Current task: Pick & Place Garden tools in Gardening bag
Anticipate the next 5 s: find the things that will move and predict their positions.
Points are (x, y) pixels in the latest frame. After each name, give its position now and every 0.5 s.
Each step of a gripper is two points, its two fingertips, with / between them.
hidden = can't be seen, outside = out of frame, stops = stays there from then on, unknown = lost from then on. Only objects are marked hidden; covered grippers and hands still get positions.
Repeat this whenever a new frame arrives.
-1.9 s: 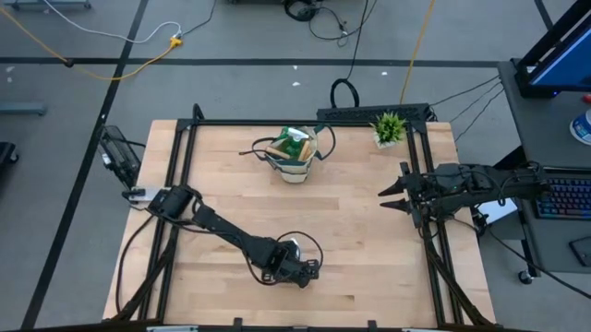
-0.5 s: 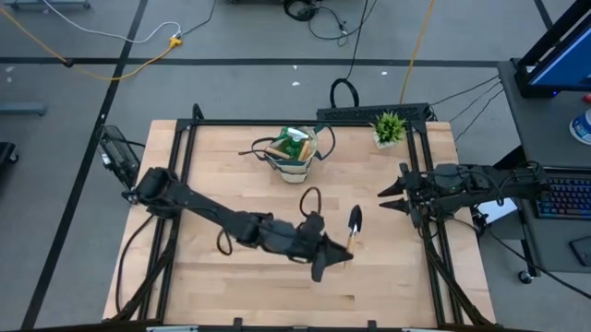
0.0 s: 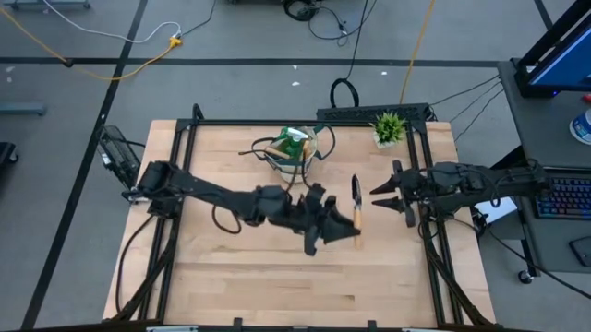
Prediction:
small trowel with wooden handle: (356, 211) (357, 187) (359, 166) (359, 162) (357, 163) (355, 175) (356, 177) (357, 177) (360, 176) (368, 169) (382, 157)
robot's left gripper: (361, 229)/(360, 233) (362, 195)/(360, 196) (362, 186)/(360, 184) (360, 178)/(360, 176) (355, 177)/(356, 174) (352, 188)/(354, 185) (352, 197)/(353, 195) (352, 197)/(353, 195) (351, 195)/(355, 191) (350, 191)/(353, 190) (348, 200)/(351, 208)
robot's right gripper: (372, 203)/(371, 195) (363, 198)/(362, 188) (362, 179)/(364, 170) (373, 163)/(377, 157) (359, 176)/(362, 171) (355, 178)/(357, 174) (344, 184)/(346, 180) (343, 182)/(344, 180) (348, 175)/(350, 173) (353, 168)/(355, 166) (376, 144)/(380, 141)

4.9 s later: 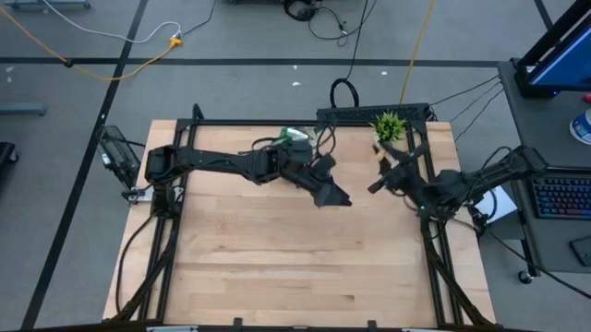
small trowel with wooden handle: (381, 157) (382, 159) (374, 175) (357, 173) (334, 148) (313, 125) (307, 130) (306, 134) (306, 139) (307, 145) (307, 147)
robot's left gripper: (349, 197)/(351, 204) (334, 201)/(341, 212) (328, 192)/(334, 205) (284, 171)/(289, 182) (257, 172)/(260, 184) (252, 175)/(255, 188) stops
robot's right gripper: (372, 147)/(375, 144) (372, 154)/(375, 151) (363, 177)/(365, 174) (352, 172)/(353, 169) (327, 146)/(327, 144) (306, 117)/(307, 115) (298, 121)/(300, 119) (297, 128)/(299, 126) (298, 131)/(299, 129) (296, 135)/(299, 133) (296, 139)/(302, 134)

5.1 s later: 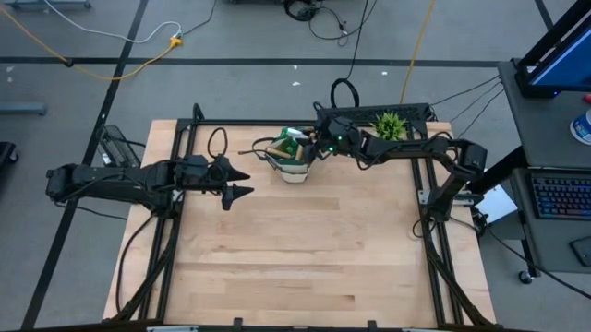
robot's left gripper: (251, 177)/(254, 189) (249, 174)/(252, 187) (240, 169)/(244, 181) (240, 170)/(243, 182) (239, 170)/(243, 182) (239, 169)/(243, 181) (221, 165)/(226, 177) (225, 172)/(228, 183) (226, 174)/(230, 185) (229, 179)/(232, 191) (227, 179)/(230, 192)
robot's right gripper: (296, 139)/(301, 133) (310, 128)/(312, 126) (328, 129)/(328, 129) (320, 126)/(320, 126) (318, 128)/(318, 128) (317, 131)/(317, 131) (331, 146)/(331, 146) (357, 156)/(357, 156) (363, 169)/(363, 169) (367, 168)/(367, 168) (369, 169)/(369, 169)

